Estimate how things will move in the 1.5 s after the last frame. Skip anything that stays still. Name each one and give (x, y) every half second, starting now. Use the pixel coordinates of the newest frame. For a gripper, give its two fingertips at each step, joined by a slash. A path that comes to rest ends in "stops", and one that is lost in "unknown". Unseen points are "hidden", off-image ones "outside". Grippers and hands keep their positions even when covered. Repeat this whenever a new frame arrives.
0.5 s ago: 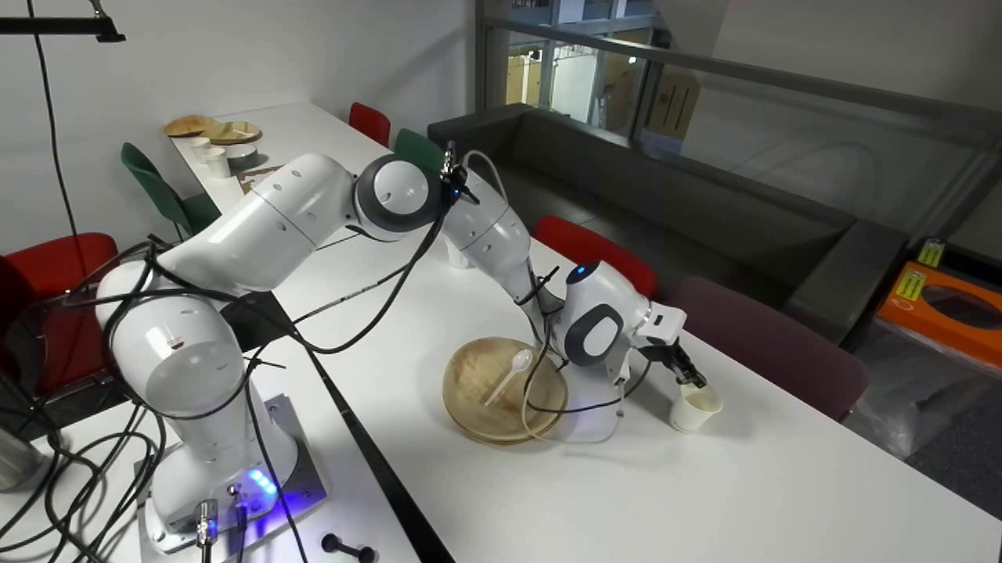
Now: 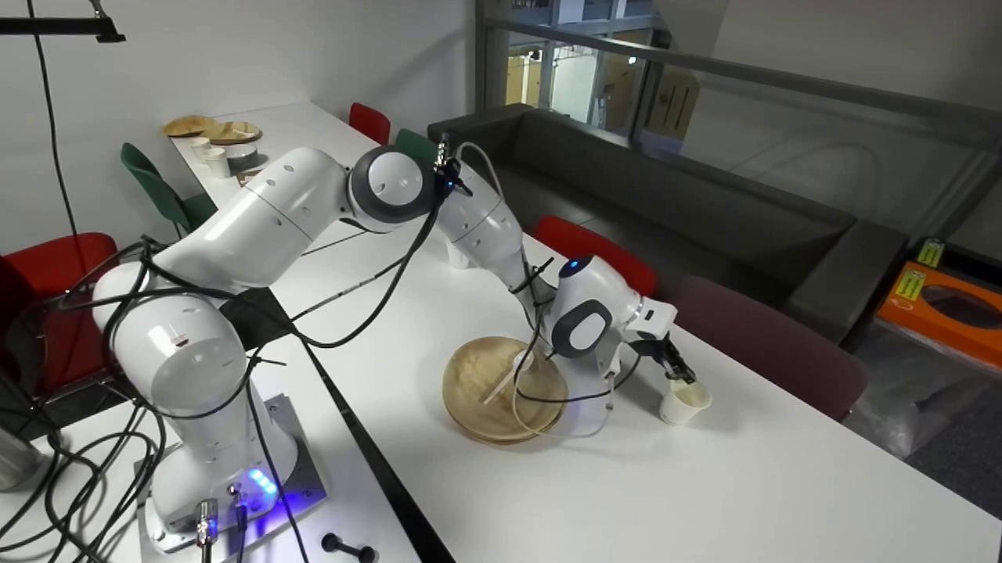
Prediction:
gripper: (693, 379)/(691, 376) (688, 384)/(679, 364) (703, 372)/(690, 342) (705, 322)/(686, 291)

